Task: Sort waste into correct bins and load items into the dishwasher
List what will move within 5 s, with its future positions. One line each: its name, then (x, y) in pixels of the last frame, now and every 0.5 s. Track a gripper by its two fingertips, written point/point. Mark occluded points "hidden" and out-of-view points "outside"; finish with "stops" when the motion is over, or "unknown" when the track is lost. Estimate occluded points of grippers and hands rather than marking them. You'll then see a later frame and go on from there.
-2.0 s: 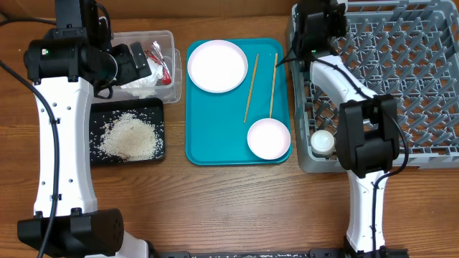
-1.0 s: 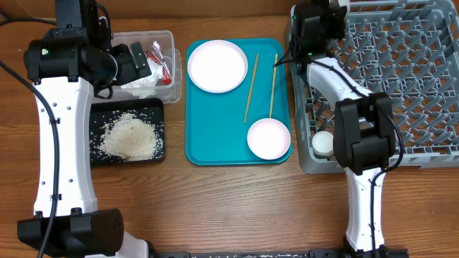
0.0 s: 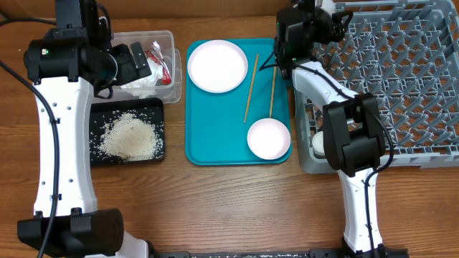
small pink bowl: (269, 139) (269, 139) (269, 139) (269, 139) (269, 139) (269, 139) (259, 140) (245, 140) stops
robot's right gripper: (326, 11)/(353, 17) (303, 12)/(330, 17) (285, 13)/(313, 16) (240, 53)/(272, 49) (270, 96)/(290, 95) (272, 134)/(282, 133) (250, 155)/(263, 148) (235, 138)/(253, 128) (269, 133)/(283, 131) (259, 135)/(273, 132) (266, 138)/(266, 138)

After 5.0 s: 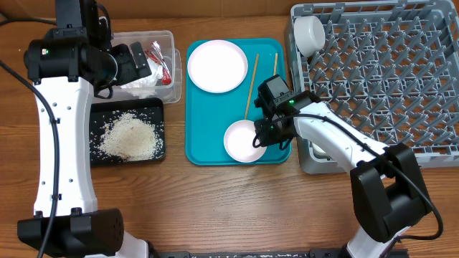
small pink bowl: (245, 141) (274, 112) (332, 48) (362, 34) (352, 46) (343, 54) (333, 61) (320, 73) (317, 79) stops
robot's right gripper: (266, 138)/(266, 138) (282, 94)/(282, 94) (357, 38)/(357, 39) (371, 43)/(371, 43) (359, 53)/(359, 53) (350, 64)/(350, 64) (339, 68)/(344, 67) (314, 71)/(325, 68) (267, 65)/(299, 59) (226, 65)/(248, 66) (237, 74)/(250, 80)

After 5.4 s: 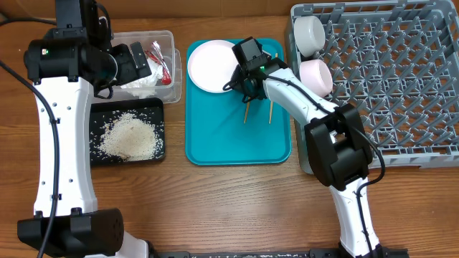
pink plate: (217, 66) (212, 82) (215, 72) (288, 19) (361, 3) (356, 16) (353, 27) stops
robot's right gripper: (240, 83)/(247, 87) (243, 92)/(243, 92) (249, 72)/(249, 72) (338, 12)/(338, 12) outside (394, 7)/(394, 7) (384, 14)/(384, 14) (353, 19)/(392, 15) (294, 9)/(324, 9) (234, 75)/(255, 76) (249, 94)/(261, 94)

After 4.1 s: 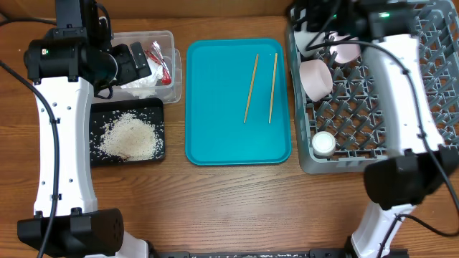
wooden chopstick: (251, 88) (251, 88) (252, 89) (257, 95) hidden (368, 66) (357, 79) (350, 88) stops
robot's right gripper: (277, 19)/(303, 20) (237, 80)/(256, 81) (250, 98)/(261, 98) (259, 109)/(260, 109) (271, 76)/(271, 76) (361, 65)/(361, 65) (347, 77)/(360, 83) (288, 71)/(308, 75) (263, 94)/(277, 95) (267, 103)/(277, 103) (275, 107)/(275, 107)

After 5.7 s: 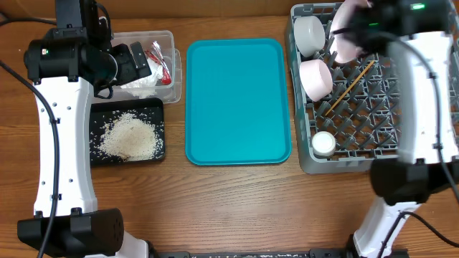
robot's left gripper: (108, 82)/(146, 67) (108, 82)/(146, 67) (108, 82)/(146, 67) (108, 82)/(146, 67) (108, 82)/(146, 67) (108, 82)/(145, 67) (108, 82)/(145, 67) (108, 82)/(145, 67) (108, 82)/(145, 67) (108, 82)/(145, 67) (105, 69)/(145, 56)
robot's right gripper: (367, 39)/(367, 39) (358, 74)/(358, 74) (345, 77)/(357, 86) (356, 52)/(398, 71) (366, 80)/(414, 95) (368, 66)/(415, 72) (341, 130)/(379, 131) (334, 142)/(371, 140) (331, 145)/(367, 144) stops

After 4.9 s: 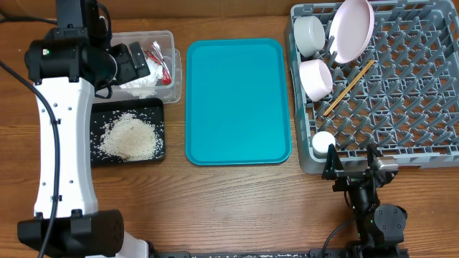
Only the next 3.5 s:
robot's left gripper: (105, 81)/(143, 65) (105, 49)/(152, 47) (122, 118)/(164, 119) (117, 144)/(157, 142) (121, 152)/(160, 150) stops

